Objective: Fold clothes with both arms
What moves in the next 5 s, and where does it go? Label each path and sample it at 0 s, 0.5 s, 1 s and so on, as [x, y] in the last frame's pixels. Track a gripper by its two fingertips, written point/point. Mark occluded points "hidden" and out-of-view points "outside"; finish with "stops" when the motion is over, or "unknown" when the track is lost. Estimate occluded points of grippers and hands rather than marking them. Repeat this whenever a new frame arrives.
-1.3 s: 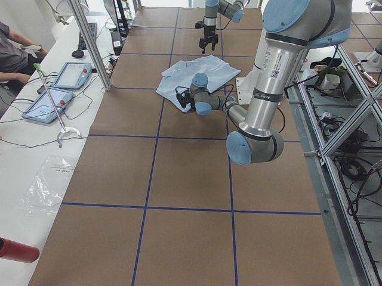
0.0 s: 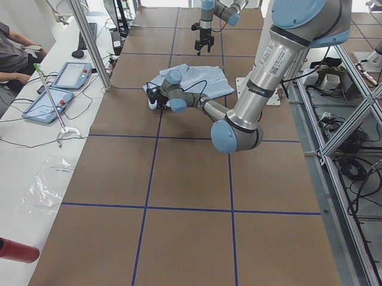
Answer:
light blue shirt: [189, 85] [185, 87] [181, 90] [177, 92] stops
robot's left gripper: [157, 107]/[157, 107] [140, 102]/[140, 102] [149, 97]/[147, 91] [150, 97]/[148, 91] stops
robot's right gripper: [199, 56]/[208, 53] [201, 60]/[210, 56] [207, 69]/[215, 66] [212, 76]/[220, 74] [211, 80]/[220, 78] [210, 80]/[218, 78] [210, 81]/[217, 79] [212, 79]/[216, 79] [211, 78]/[219, 76] stops

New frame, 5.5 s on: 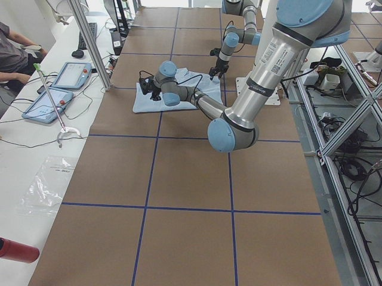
robot's left gripper: [151, 99]/[149, 93] [152, 100]/[150, 94] [152, 100]/[150, 94] [152, 100]/[150, 94] [158, 98]/[155, 92] [187, 99]/[185, 93] [208, 104]/[205, 99] [218, 107]/[214, 102] [223, 109]/[219, 104] [224, 108]/[221, 104] [222, 102]/[222, 102]
robot's right gripper: [211, 80]/[220, 78] [211, 81]/[219, 79] [213, 82]/[219, 80] [215, 81]/[216, 81] [216, 80]/[216, 80] [218, 78]/[218, 78] stops

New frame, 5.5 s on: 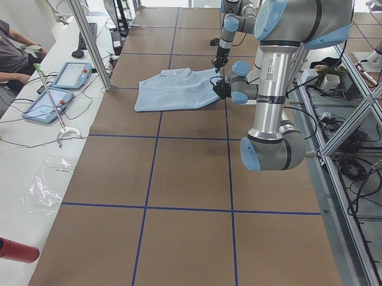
light blue shirt: [178, 90] [176, 90] [175, 90] [173, 91] [170, 91] [166, 90] stops
robot's left gripper: [220, 94]/[220, 94] [220, 84]/[220, 84] [209, 75]/[209, 75] [182, 79]/[182, 79] [159, 89]/[159, 89] [144, 99]/[144, 99] [141, 102]/[140, 102] [139, 104]/[136, 100] [142, 111]/[141, 106] [138, 131]/[139, 125] [137, 158]/[141, 152]
robot's right gripper: [217, 73]/[217, 73] [216, 64]/[216, 64] [207, 55]/[207, 55] [180, 60]/[180, 60] [161, 69]/[161, 69] [152, 73]/[152, 73] [150, 75]/[151, 75] [144, 72]/[154, 72] [148, 55]/[158, 53] [162, 31]/[170, 28] [181, 18]/[183, 14]

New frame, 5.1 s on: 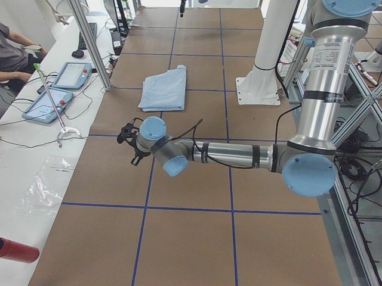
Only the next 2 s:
robot's left gripper: [137, 161]/[141, 155] [132, 179]/[137, 172] [128, 182]/[141, 166] [126, 179]/[139, 163] [128, 179]/[141, 162]

